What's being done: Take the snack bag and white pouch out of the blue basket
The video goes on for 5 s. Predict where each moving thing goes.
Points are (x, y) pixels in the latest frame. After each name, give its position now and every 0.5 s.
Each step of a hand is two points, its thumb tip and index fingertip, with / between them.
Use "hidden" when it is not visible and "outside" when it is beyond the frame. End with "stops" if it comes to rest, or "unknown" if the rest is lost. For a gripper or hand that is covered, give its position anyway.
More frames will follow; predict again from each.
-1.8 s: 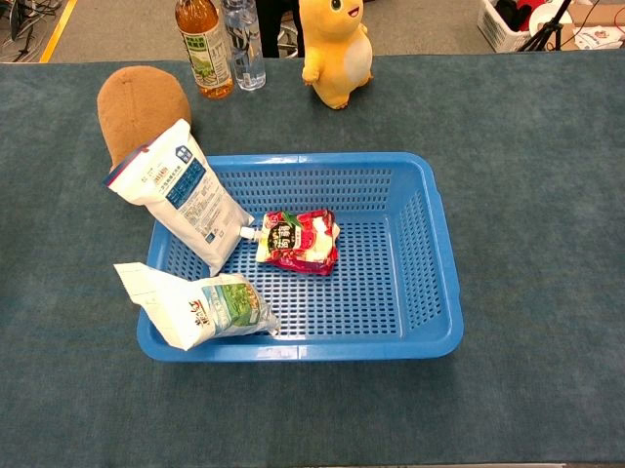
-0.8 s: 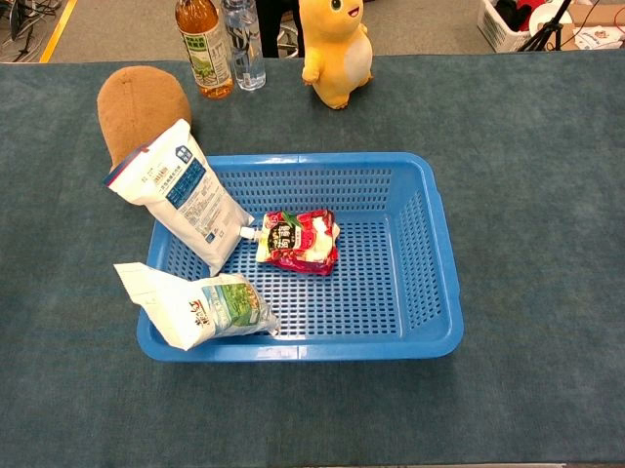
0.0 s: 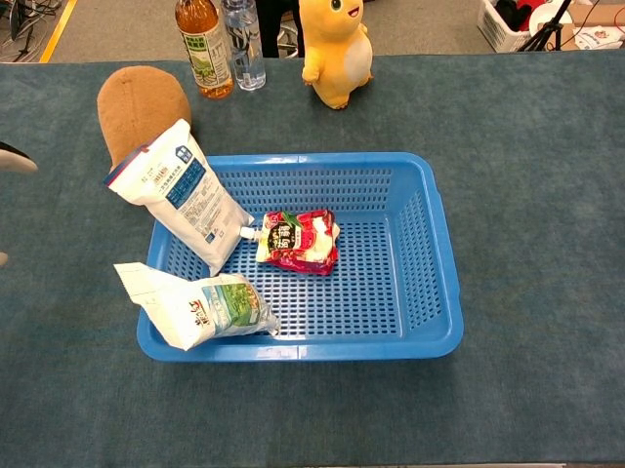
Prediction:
white and green snack bag: (199, 306) (199, 306) (199, 306) (199, 306) (199, 306) (199, 306) (199, 306) (201, 307) (207, 301) (217, 289) (223, 280)
five-fingered robot hand: (4, 258)/(34, 167) (41, 292)/(74, 203) (58, 305)/(93, 218) (81, 311)/(118, 225) (109, 317)/(151, 234) (139, 323)/(184, 243) (160, 325)/(207, 246) (174, 333)/(225, 251) (189, 329)/(234, 251) (201, 312)/(237, 248) (204, 290)/(234, 253)

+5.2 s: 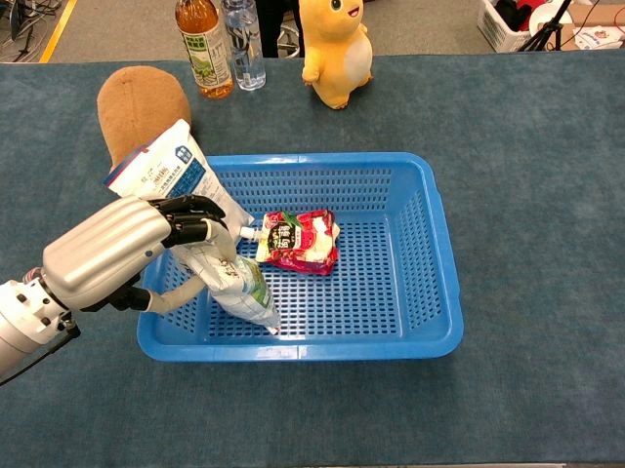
white and green snack bag: (225, 278) (212, 283) (152, 237) (44, 213) (10, 250) (12, 226) stops
white pouch with blue label: (184, 195) (184, 195) (184, 195) (192, 194) (194, 197) (201, 205) (212, 211) stops
red spouted jelly pouch: (296, 241) (296, 241) (296, 241) (306, 242) (309, 243) (313, 245) (318, 247) stops
five-fingered robot hand: (203, 280)/(231, 256) (200, 273)/(210, 259) (125, 220)/(130, 200) (0, 190)/(5, 168) outside outside (34, 250)/(74, 136) (84, 255)/(130, 155) (109, 238)/(162, 152) (124, 229)/(179, 153) (134, 222)/(190, 152)

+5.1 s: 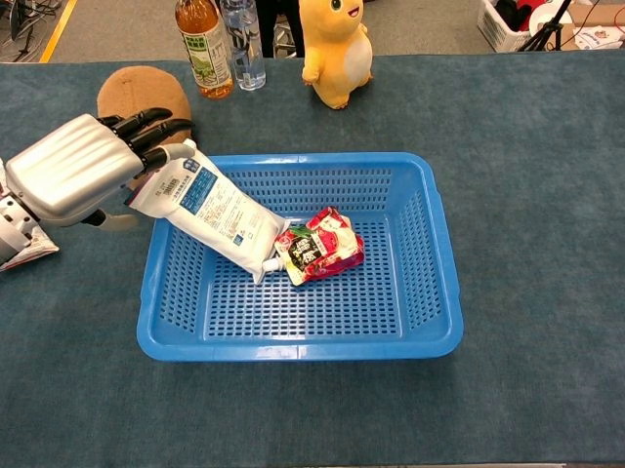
white pouch with blue label: (212, 211) (212, 211) (219, 207) (226, 205) (235, 210) (245, 213) (257, 215) (270, 212) (270, 214) (266, 215) (191, 170)
red spouted jelly pouch: (318, 247) (318, 247) (322, 247) (324, 247) (330, 247) (343, 247) (353, 246) stops
five-fingered robot hand: (136, 220)/(192, 152) (156, 214)/(214, 152) (169, 206)/(229, 146) (182, 202)/(242, 144) (196, 214)/(258, 164) (211, 220)/(272, 178) (226, 220)/(268, 195) (241, 214)/(258, 208) (246, 214)/(256, 210) (246, 212)/(250, 206) (154, 156)/(150, 145)

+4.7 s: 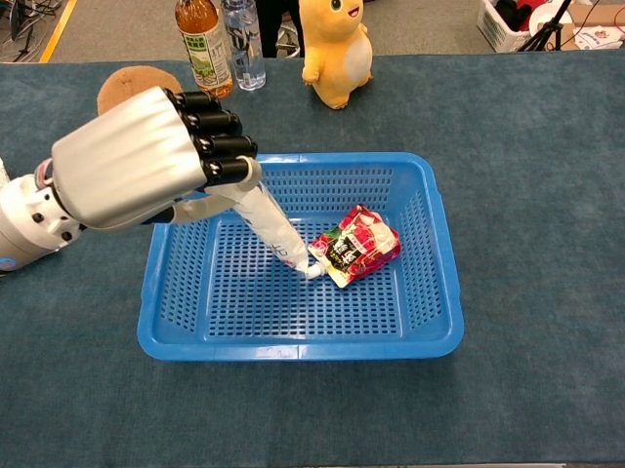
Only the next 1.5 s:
white pouch with blue label: (255, 201) (148, 149) (45, 185) (22, 258)
five-fingered robot hand: (234, 198)/(234, 191) (101, 129)/(94, 115) outside outside

